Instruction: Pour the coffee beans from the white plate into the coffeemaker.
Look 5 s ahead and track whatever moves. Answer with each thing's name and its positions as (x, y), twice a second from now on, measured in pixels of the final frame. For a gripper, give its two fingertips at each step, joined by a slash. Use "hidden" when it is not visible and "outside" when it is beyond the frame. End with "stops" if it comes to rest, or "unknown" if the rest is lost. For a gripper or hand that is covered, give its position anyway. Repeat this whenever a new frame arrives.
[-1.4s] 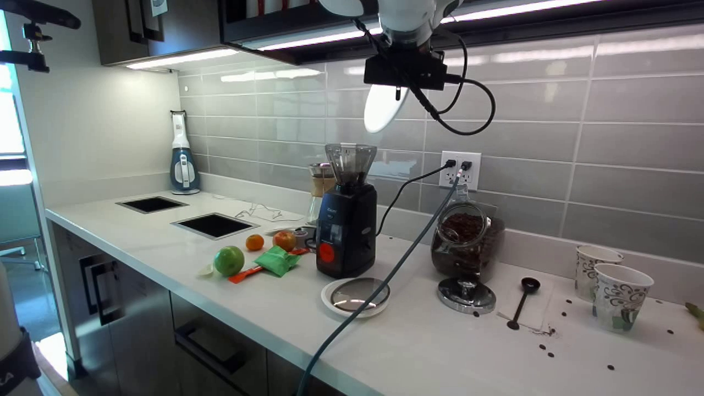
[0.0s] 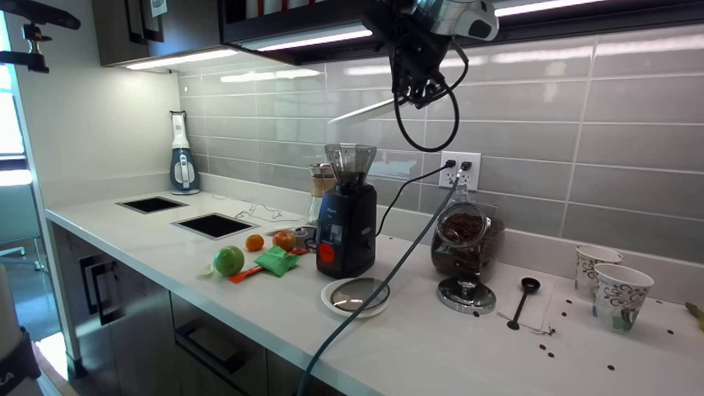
white paper plate: (371, 108) (390, 141) (409, 175) (436, 214) (464, 262) (491, 309) (501, 323) (488, 338) (467, 348) (462, 351) (462, 351)
gripper: (401, 105)/(400, 103) (419, 124)/(417, 121) (454, 156)/(451, 153) (497, 203)/(493, 200) (543, 267)/(538, 264) (558, 302)/(553, 299) (565, 317)/(560, 314) (559, 322)/(548, 315) (594, 326)/(545, 297) (601, 290)/(537, 257) (549, 277)/(495, 247)

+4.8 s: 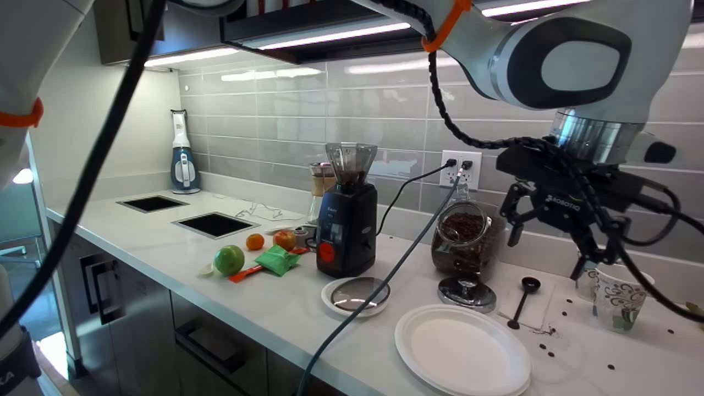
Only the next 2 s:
gripper: (573, 276)/(514, 246) (521, 275)/(472, 247) (514, 268)/(466, 241) (483, 266)/(433, 242) (472, 253)/(412, 236)

